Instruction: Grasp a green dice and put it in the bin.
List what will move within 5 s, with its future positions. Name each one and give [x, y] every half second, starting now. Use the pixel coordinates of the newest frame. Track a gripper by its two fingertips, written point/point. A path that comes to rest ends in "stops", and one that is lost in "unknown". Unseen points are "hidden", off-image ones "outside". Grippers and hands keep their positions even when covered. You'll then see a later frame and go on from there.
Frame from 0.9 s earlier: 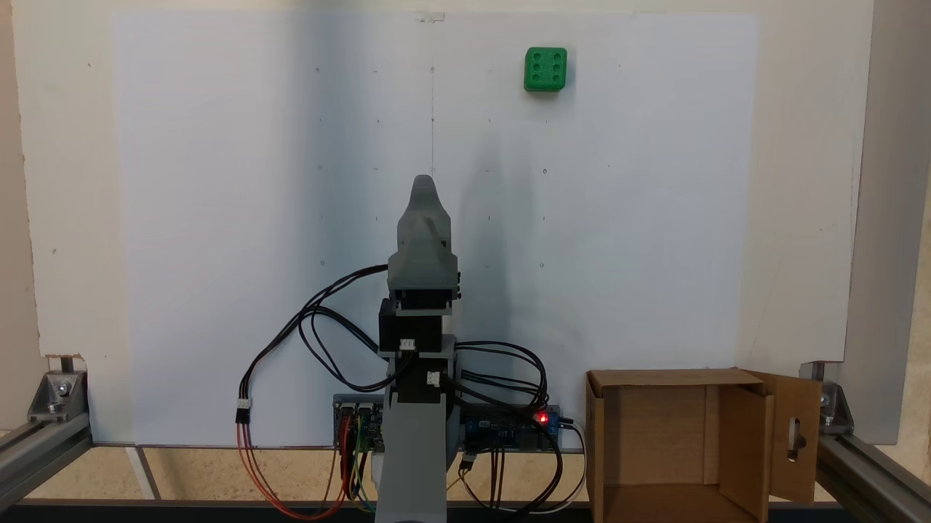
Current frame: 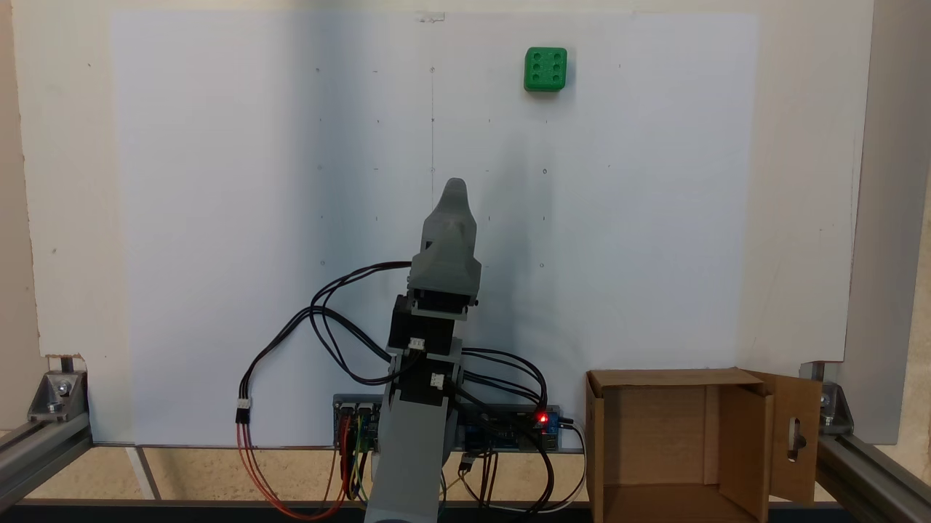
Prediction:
gripper: [433, 294]/[442, 239] [423, 293]/[431, 238] [431, 220]/[436, 191] [466, 125]/[465, 134] [528, 12]/[509, 76] outside/[540, 40] outside/[571, 10] outside/[570, 19] outside/[566, 23] outside/[573, 22] outside/[577, 21]

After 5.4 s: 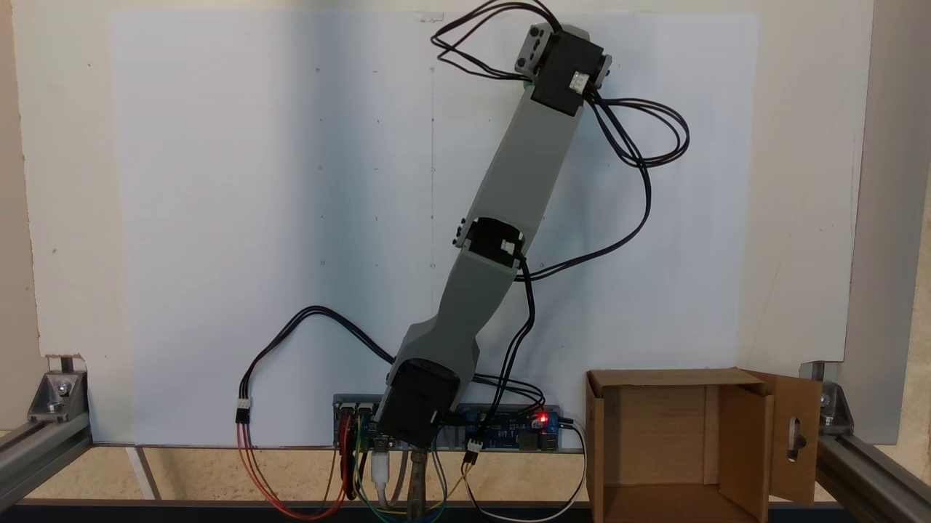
green dice: [545, 70] [545, 94] [566, 154] [617, 267] [669, 380] [682, 416] [676, 410] stops
gripper: outside/[571, 25] outside/[570, 24] [607, 69]/[598, 102] [830, 368]/[790, 375] [801, 472]/[766, 470] [856, 485]/[779, 481] [831, 194]/[751, 219] [438, 55]/[440, 103] [435, 117]/[439, 132] [439, 157]/[442, 162] [431, 225]/[437, 200]

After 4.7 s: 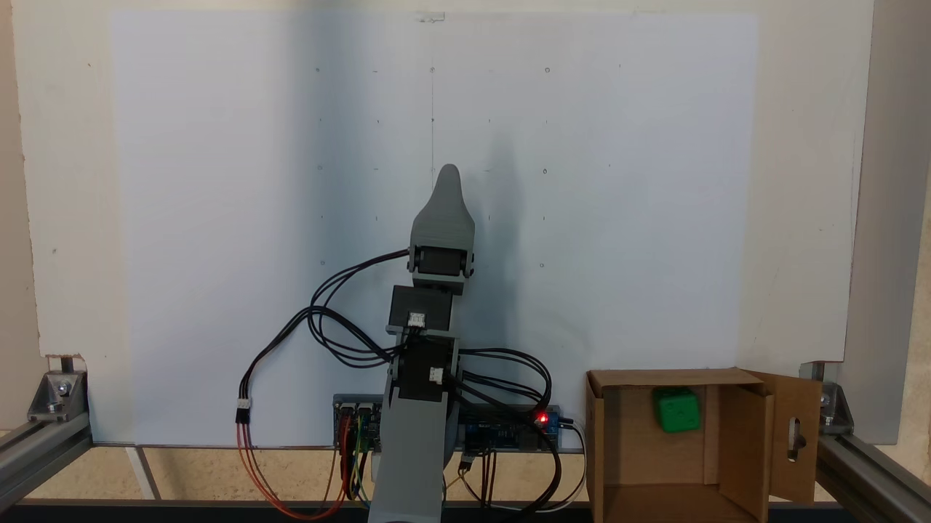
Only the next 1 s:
gripper: [436, 181]/[440, 177] [425, 265]/[433, 221] [420, 307]/[429, 246]

